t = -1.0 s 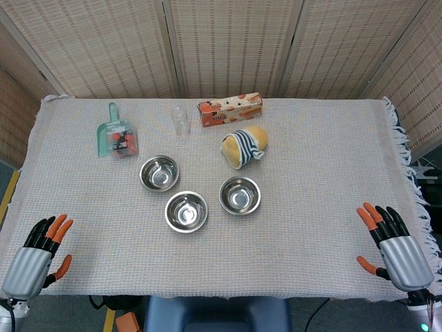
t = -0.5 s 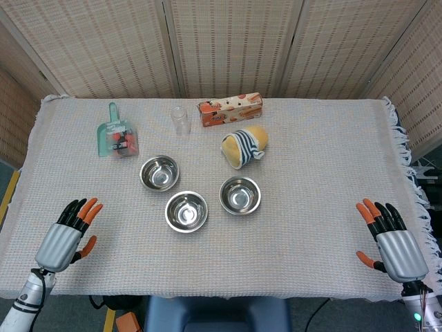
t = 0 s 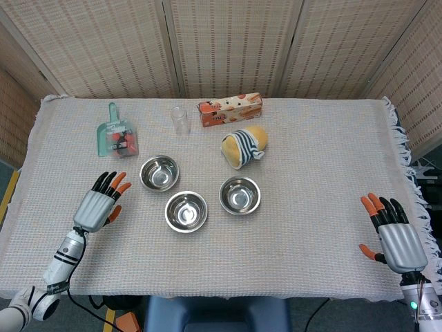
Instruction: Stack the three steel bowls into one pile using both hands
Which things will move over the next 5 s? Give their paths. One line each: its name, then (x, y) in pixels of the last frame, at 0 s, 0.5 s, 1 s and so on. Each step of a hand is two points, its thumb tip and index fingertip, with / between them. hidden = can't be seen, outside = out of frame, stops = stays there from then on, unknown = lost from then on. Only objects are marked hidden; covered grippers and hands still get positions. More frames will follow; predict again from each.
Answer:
steel bowl: (160, 174) (160, 174) (160, 174) (162, 176) (176, 181) (187, 207) (187, 211) stops
steel bowl: (240, 196) (240, 196) (240, 196) (240, 196) (240, 196) (240, 196) (240, 196) (240, 196) (240, 196) (237, 195) (221, 194)
left robot hand: (120, 206)/(131, 184) (141, 196)/(150, 179) (151, 195)/(158, 183) (151, 190)/(155, 181) (163, 195)/(166, 187) (173, 219)/(180, 209) (163, 229)/(176, 203) (118, 236)/(127, 206) (63, 237)/(62, 203) (56, 236)/(54, 202) (55, 236)/(54, 201)
right robot hand: (360, 246)/(362, 198) (365, 241)/(370, 193) (369, 240)/(375, 192) (369, 241)/(374, 194) (367, 245)/(372, 196) (367, 250)/(371, 201) (361, 252)/(362, 203) (329, 243)/(323, 202) (275, 224)/(263, 199) (247, 215)/(239, 199) (231, 215)/(223, 200)

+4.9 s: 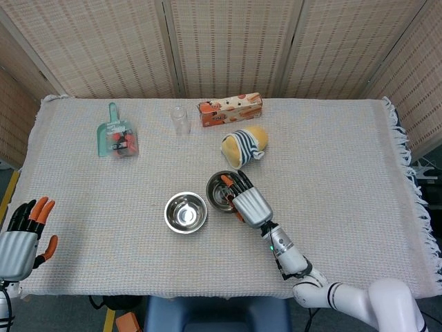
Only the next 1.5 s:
steel bowl: (227, 192) (200, 204) (186, 213) (189, 216)
right robot hand: (236, 213)/(228, 199) (212, 223)/(201, 206) (228, 227)/(214, 200) (273, 224)/(258, 184)

